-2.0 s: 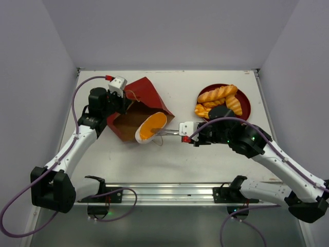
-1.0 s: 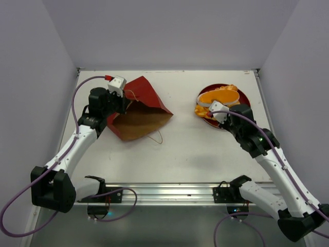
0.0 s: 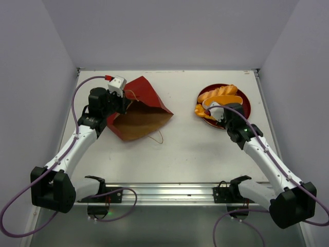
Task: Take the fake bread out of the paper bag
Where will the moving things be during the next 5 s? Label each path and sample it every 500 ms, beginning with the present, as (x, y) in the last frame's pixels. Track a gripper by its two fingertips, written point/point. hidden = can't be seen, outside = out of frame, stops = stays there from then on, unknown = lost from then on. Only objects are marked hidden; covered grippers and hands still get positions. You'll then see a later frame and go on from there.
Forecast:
red paper bag: (139, 109) (139, 109) (139, 109) (139, 109) (139, 109) (139, 109) (139, 109) (139, 111) (141, 114) (143, 117) (144, 119)
metal tongs: (229, 120) (228, 121) (228, 122) (228, 123) (228, 123) (228, 124) (228, 125) (226, 124) (220, 123) (206, 133) (182, 140)
robot's left gripper: (130, 100)/(130, 100) (130, 100)/(130, 100) (130, 100)/(130, 100) (130, 100)/(130, 100) (130, 100)/(130, 100) (130, 100)/(130, 100) (130, 100)/(130, 100) (131, 101)/(131, 101) (134, 106)/(134, 106) (137, 110)/(137, 110) (140, 109)/(140, 109)
robot's right gripper: (234, 122)/(237, 119) (233, 124)/(236, 120) (232, 125)/(235, 120) (232, 126)/(236, 121) (232, 127)/(236, 122) (232, 128)/(236, 123) (232, 129)/(236, 124) (230, 129)/(234, 124) (220, 125)/(224, 120) (207, 137)/(209, 132) (189, 152)/(189, 146)

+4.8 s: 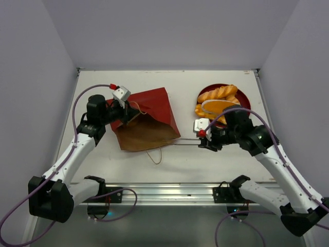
yellow speckled bread slice: (130, 117) (130, 116) (130, 116) (129, 116) (129, 115) (129, 115) (128, 117) (127, 120) (128, 121) (138, 120) (143, 122)
metal tongs: (194, 142) (155, 138) (143, 131) (140, 130) (138, 129) (136, 128) (135, 129) (138, 129) (144, 130) (153, 130) (155, 131)
robot's left gripper: (139, 111)/(139, 111) (140, 106)/(140, 106) (139, 104)/(139, 104) stops
robot's right gripper: (198, 146)/(199, 140) (169, 143)/(169, 138) (157, 131)/(157, 126) (156, 130)/(155, 124) (153, 130)/(153, 123) (153, 129)/(152, 122) (153, 130)/(152, 124) (153, 126)/(153, 125) (158, 125)/(158, 124) (168, 127)/(169, 126) (169, 131)/(169, 126)

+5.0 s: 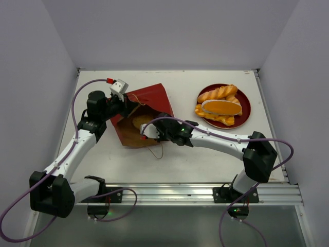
yellow speckled bread slice: (143, 122) (143, 123) (142, 122) (140, 122) (140, 121) (139, 120) (142, 124) (147, 125) (152, 128) (164, 118) (185, 104)
metal tongs: (155, 131) (156, 131) (155, 131) (154, 130) (155, 129) (159, 127) (166, 131) (175, 133) (184, 136) (195, 131) (212, 123)
robot's right gripper: (169, 132)/(169, 126) (170, 134)/(170, 127) (167, 133)/(167, 126) (169, 132)/(169, 127) (169, 130)/(169, 128) (171, 128)/(171, 125) (176, 132)/(176, 130) (183, 135)/(184, 132) (192, 139)/(192, 136) (200, 137)/(201, 134) (216, 129)/(218, 126)

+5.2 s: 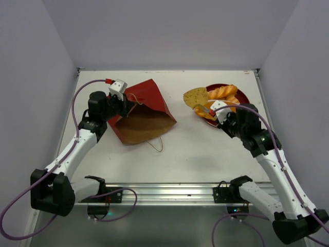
red paper bag: (141, 112) (141, 113) (141, 113) (141, 113) (141, 113) (141, 113) (141, 113) (141, 113) (141, 113) (140, 116) (139, 119)
yellow speckled bread slice: (196, 98) (215, 95) (222, 95) (223, 94) (224, 95) stops
metal tongs: (220, 119) (235, 118) (239, 117) (240, 117) (241, 116) (240, 116) (240, 117) (241, 116) (238, 118) (227, 127) (212, 137)
robot's right gripper: (223, 125)/(225, 122) (237, 123)/(239, 121) (240, 122)/(243, 121) (240, 121)/(243, 120) (241, 121)/(243, 120) (240, 122)/(244, 119) (239, 122)/(245, 118) (240, 120)/(246, 116) (238, 119)/(244, 115) (226, 128)/(230, 123) (214, 142)/(217, 137)

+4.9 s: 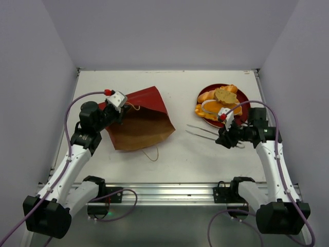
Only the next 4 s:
red paper bag: (138, 119) (141, 113) (142, 106) (136, 97) (129, 86) (134, 86) stops
metal tongs: (214, 136) (205, 137) (198, 136) stops
robot's left gripper: (130, 106)/(130, 106) (130, 97)/(130, 97) (127, 86)/(127, 86) (122, 76)/(122, 76) (110, 72)/(116, 70) (96, 65)/(109, 62) (78, 72)/(98, 70) (94, 106)/(112, 108) (95, 106)/(113, 108)
robot's right gripper: (216, 141)/(218, 136) (203, 141)/(205, 136) (200, 143)/(204, 137) (200, 146)/(207, 135) (201, 140)/(208, 128) (202, 139)/(211, 125) (211, 121)/(228, 112) (227, 120)/(248, 114) (231, 121)/(253, 118)

